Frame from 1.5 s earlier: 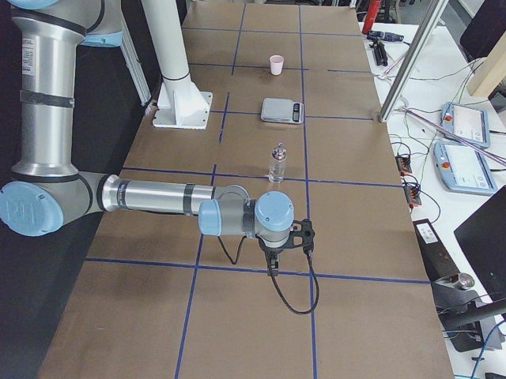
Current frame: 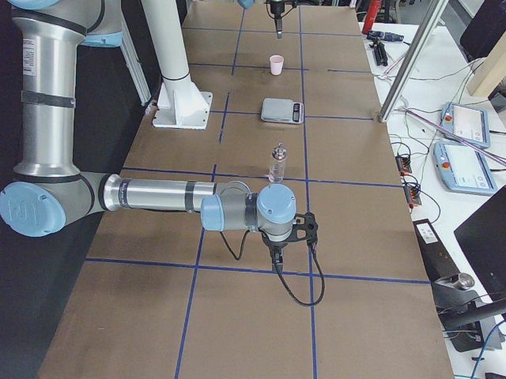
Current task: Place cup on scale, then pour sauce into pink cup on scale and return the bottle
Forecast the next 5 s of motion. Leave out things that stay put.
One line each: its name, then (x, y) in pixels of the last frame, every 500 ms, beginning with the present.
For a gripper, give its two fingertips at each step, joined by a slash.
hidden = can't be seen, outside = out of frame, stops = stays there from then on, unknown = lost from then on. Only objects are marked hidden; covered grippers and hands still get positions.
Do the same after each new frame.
pink cup: (277, 65) (277, 65) (277, 65) (276, 65) (275, 65) (274, 66) (276, 70) (278, 74) (279, 80) (279, 88) (279, 97)
robot's left gripper: (279, 34)/(281, 39) (276, 47)/(279, 53) (277, 51)/(280, 57) (275, 54)/(278, 60) (273, 58)/(275, 63) (274, 62)/(274, 63) (274, 58)/(274, 58) (279, 63)/(279, 63) (275, 80)/(275, 80) (278, 91)/(279, 91) (277, 94)/(277, 94)
robot's right gripper: (275, 235)/(277, 263) (275, 235)/(276, 263) (275, 232)/(277, 260) (275, 231)/(277, 260) (275, 230)/(277, 258) (276, 229)/(277, 258) (275, 228)/(277, 256) (275, 226)/(277, 254) stops

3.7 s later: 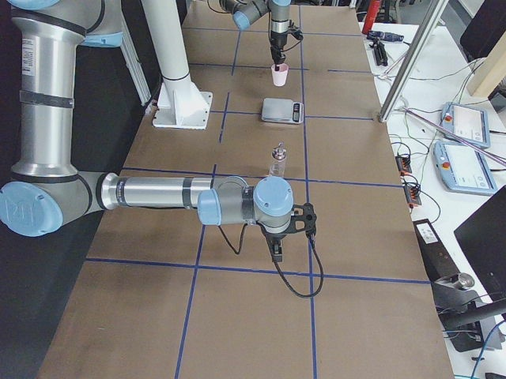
pink cup: (279, 75) (279, 83) (279, 92) (279, 98) stops
robot's left gripper: (278, 70)/(278, 70) (277, 85)/(277, 86) (278, 92)/(278, 93) (277, 94)/(277, 95) (276, 94)/(278, 96) (275, 83)/(282, 92) (275, 65)/(280, 73) (280, 46)/(282, 54) (284, 33)/(283, 42) (286, 30)/(284, 39) (288, 26)/(285, 35)
robot's right gripper: (275, 226)/(277, 254) (275, 225)/(277, 253) (275, 223)/(277, 251) (276, 222)/(278, 250) (276, 222)/(279, 250) (278, 211)/(280, 239) (267, 168)/(267, 193) (263, 136)/(258, 157) (259, 127)/(254, 147) (256, 130)/(251, 149) (250, 132)/(247, 150)

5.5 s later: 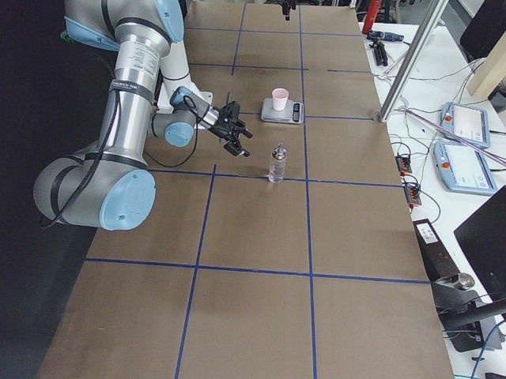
clear glass sauce bottle: (277, 164) (277, 164) (277, 164) (277, 164) (277, 164) (277, 164) (277, 164) (278, 164) (280, 161) (283, 157) (287, 144)
robot's right gripper: (252, 140)/(250, 156) (255, 154)/(253, 171) (256, 158)/(255, 174) (259, 161)/(259, 175) (266, 165)/(265, 180) (272, 164)/(271, 179) (275, 164)/(274, 178) (278, 162)/(276, 176) (280, 162)/(278, 177) (286, 158)/(285, 169) (292, 146)/(293, 156)

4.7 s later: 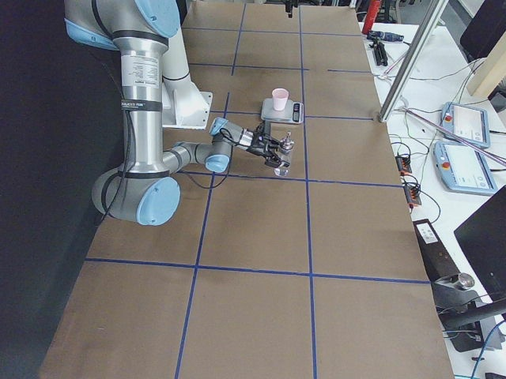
clear glass sauce bottle: (284, 156) (288, 139) (292, 122) (295, 109) (295, 104) (292, 103) stops
robot's left gripper: (298, 8)/(292, 18) (297, 9)/(291, 18) (297, 8)/(291, 17) outside/(294, 5) outside outside/(295, 3) stops
robot's right gripper: (288, 156)/(288, 166) (293, 142)/(294, 151) (296, 121)/(299, 128) (298, 115)/(303, 117) (299, 107)/(303, 107) (295, 108)/(300, 105) (294, 109)/(298, 104) (292, 110)/(295, 105) (291, 112)/(295, 105) (291, 109)/(295, 100) (293, 110)/(296, 100)

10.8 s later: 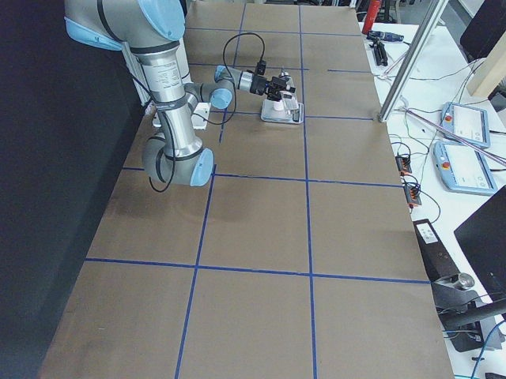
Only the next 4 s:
clear glass sauce bottle: (289, 93) (287, 97) (288, 110) (290, 123) (289, 131) (287, 140) (284, 150) (282, 161) (280, 163)
robot's right gripper: (292, 99)/(295, 92) (291, 103)/(295, 100) (291, 116)/(293, 118) (296, 125)/(296, 131) (294, 134)/(292, 143) (292, 149)/(289, 160) (291, 156)/(288, 167) (287, 160)/(285, 171) (286, 161)/(284, 172)

